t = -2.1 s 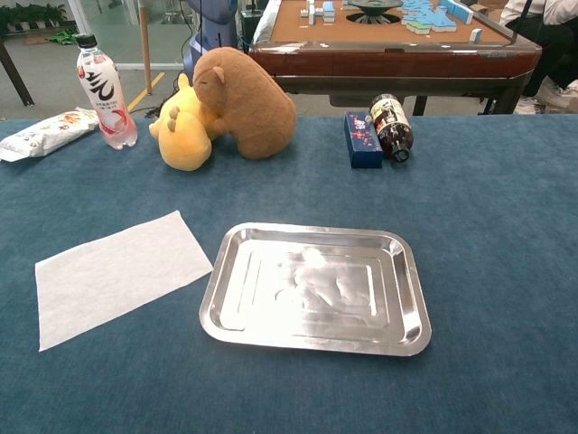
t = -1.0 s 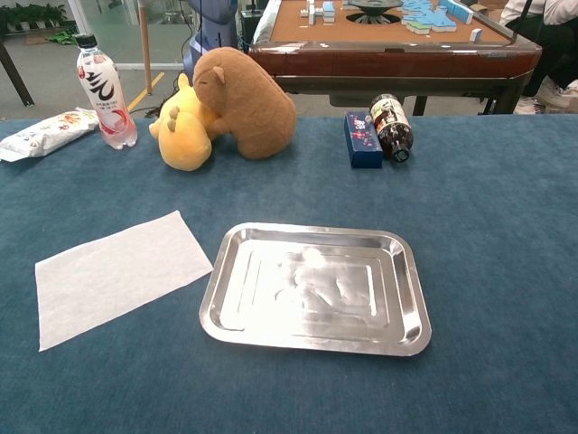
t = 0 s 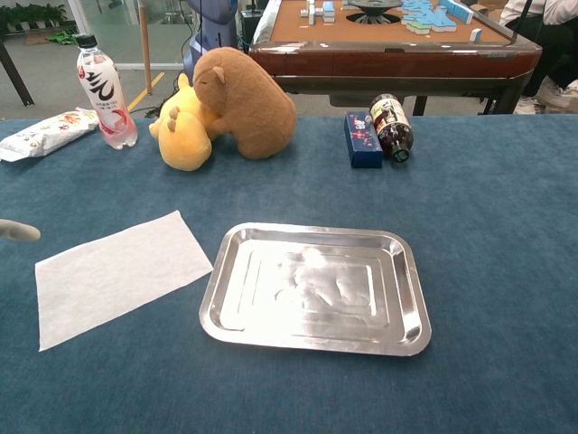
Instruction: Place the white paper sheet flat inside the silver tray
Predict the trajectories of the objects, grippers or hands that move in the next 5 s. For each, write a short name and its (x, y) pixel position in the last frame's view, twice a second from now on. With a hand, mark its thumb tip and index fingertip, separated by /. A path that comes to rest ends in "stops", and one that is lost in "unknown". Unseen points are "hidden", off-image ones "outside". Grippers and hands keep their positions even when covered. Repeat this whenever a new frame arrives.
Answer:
five-fingered robot hand: (0, 298)/(38, 235) (0, 321)/(27, 281) (0, 333)/(35, 299) (0, 330)/(44, 297) (13, 332)/(51, 300) (21, 332)/(58, 302) (23, 336)/(60, 306) (31, 336)/(64, 310) (32, 331)/(61, 310) (27, 331)/(57, 310) (33, 335)/(61, 313)

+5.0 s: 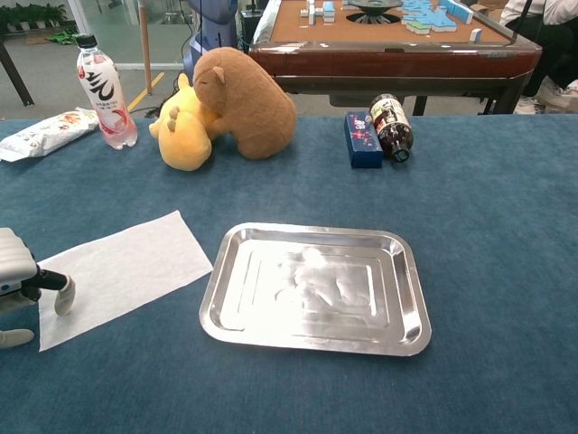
white paper sheet: (117, 275) (117, 275) (118, 276) (119, 274) (125, 266) (132, 256) (131, 247) (130, 227) (126, 209) (151, 204) (181, 192)
five-fingered robot hand: (33, 335)/(61, 313) (36, 334)/(59, 318) (41, 327)/(57, 322) (43, 315)/(52, 315) (49, 290)/(55, 289) (56, 258)/(63, 256) (51, 227)/(58, 224) (73, 201)/(81, 197) (100, 172)/(109, 167) (122, 149)/(130, 144) (138, 128)/(146, 124)

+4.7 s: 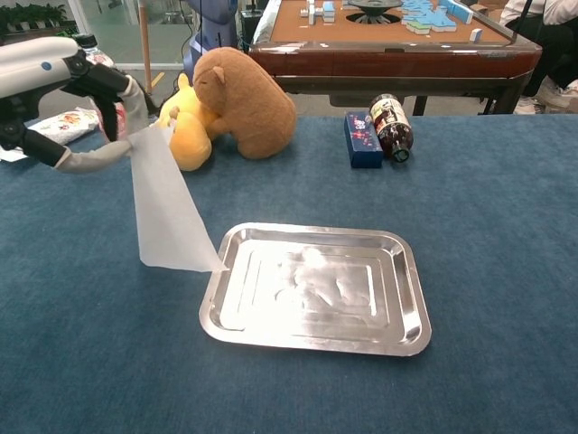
white paper sheet: (169, 205) (189, 183) (222, 179) (236, 235) (228, 262) (234, 272) (247, 273) (262, 276) (275, 281) (282, 284) (288, 287)
five-fingered robot hand: (130, 143)/(138, 138) (144, 118)/(152, 114) (160, 99)/(169, 96) (175, 131)/(184, 131) (162, 165)/(170, 165) (151, 184)/(159, 184) (163, 193)/(171, 193) (180, 202)/(187, 202) (192, 208)/(200, 207) (198, 219)/(204, 218) (202, 241)/(208, 239)

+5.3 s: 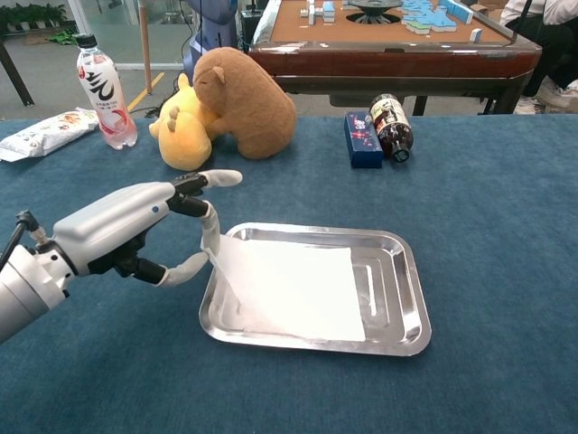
white paper sheet: (292, 288) (297, 287) (302, 287) (310, 287) (320, 287) (324, 285) (320, 286) (315, 289) (312, 289) (305, 289) (305, 289)
five-fingered robot hand: (206, 256)/(211, 254) (213, 270)/(236, 245) (217, 284)/(255, 230) (223, 292)/(265, 227) (234, 292)/(276, 227) (238, 284)/(277, 222) (231, 277)/(272, 211) (224, 276)/(267, 201) (221, 278)/(270, 192) (208, 269)/(262, 170) (195, 259)/(254, 169)

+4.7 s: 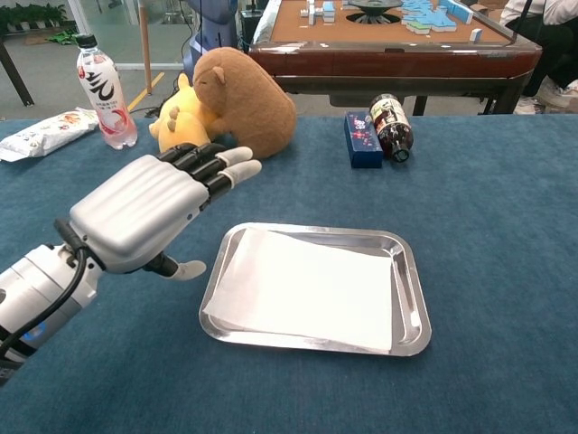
five-fingered robot hand: (204, 267)/(260, 166) (189, 253)/(250, 170) (192, 276)/(251, 233) (196, 297)/(251, 288) (199, 306)/(251, 298) (200, 318)/(251, 310) (203, 323)/(252, 316) (200, 326)/(250, 318) (203, 334)/(255, 325) (209, 334)/(259, 325) (214, 334)/(266, 324)

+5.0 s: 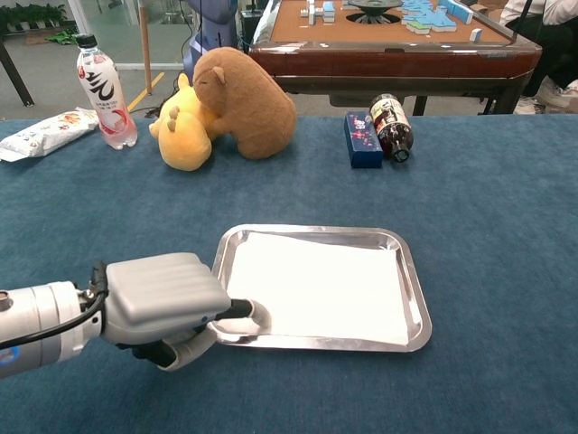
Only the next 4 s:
five-fingered robot hand: (214, 334)/(266, 324) (220, 335)/(275, 322) (220, 323)/(274, 310) (219, 302)/(272, 288) (223, 276)/(274, 260) (216, 248)/(270, 226) (149, 189)/(208, 155) (50, 156)/(80, 132) outside

